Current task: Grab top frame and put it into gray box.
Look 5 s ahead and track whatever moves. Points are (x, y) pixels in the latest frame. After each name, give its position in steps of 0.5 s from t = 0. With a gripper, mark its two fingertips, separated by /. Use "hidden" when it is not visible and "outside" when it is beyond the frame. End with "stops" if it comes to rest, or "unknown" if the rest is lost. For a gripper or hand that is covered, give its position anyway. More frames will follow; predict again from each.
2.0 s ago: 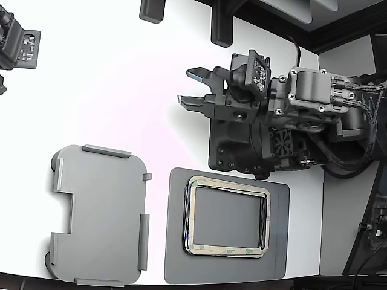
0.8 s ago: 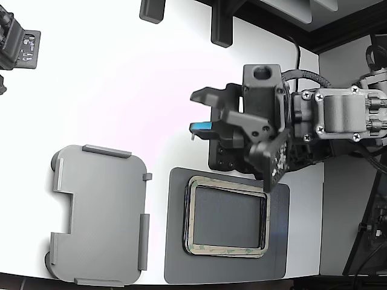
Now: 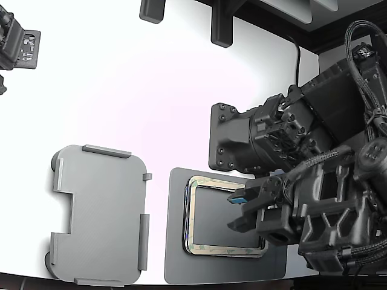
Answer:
rectangular frame with beige adhesive backing: (229, 217) (229, 217) (229, 217) (229, 217) (229, 217) (229, 217) (230, 217) (234, 220) (245, 238) (241, 269) (154, 245)
right gripper: (227, 225)/(228, 199) (250, 263)/(249, 238) (249, 264)/(249, 241) (248, 264)/(248, 243) (246, 263)/(247, 244) (244, 260)/(245, 245) (241, 258)/(243, 246) (242, 261)/(244, 251) (247, 272)/(249, 265) (214, 254)/(216, 253) (166, 190)/(164, 197)

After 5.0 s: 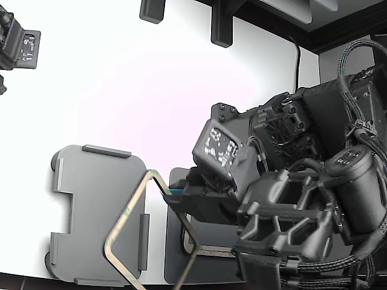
rectangular frame with beige adhesive backing: (154, 245) (111, 219) (106, 220) (104, 218) (103, 216) (103, 215) (105, 216) (105, 216) (104, 216) stops
right gripper: (166, 190)/(164, 197) (146, 202)/(145, 200) (141, 202)/(139, 200) (138, 201)/(136, 199) (138, 199)/(136, 197) (137, 199)/(135, 196) (139, 199)/(137, 196) (137, 199)/(135, 197) (136, 199)/(134, 197) (135, 200)/(134, 196) (125, 194)/(125, 187)

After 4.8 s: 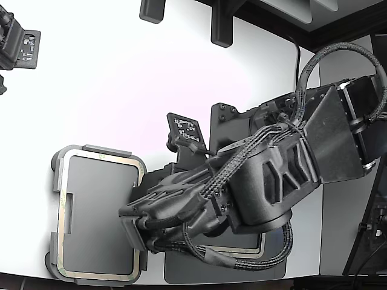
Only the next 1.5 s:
right gripper: (131, 201)/(132, 194) (117, 183)/(115, 178) (155, 71)/(140, 91) (182, 69)/(175, 97)

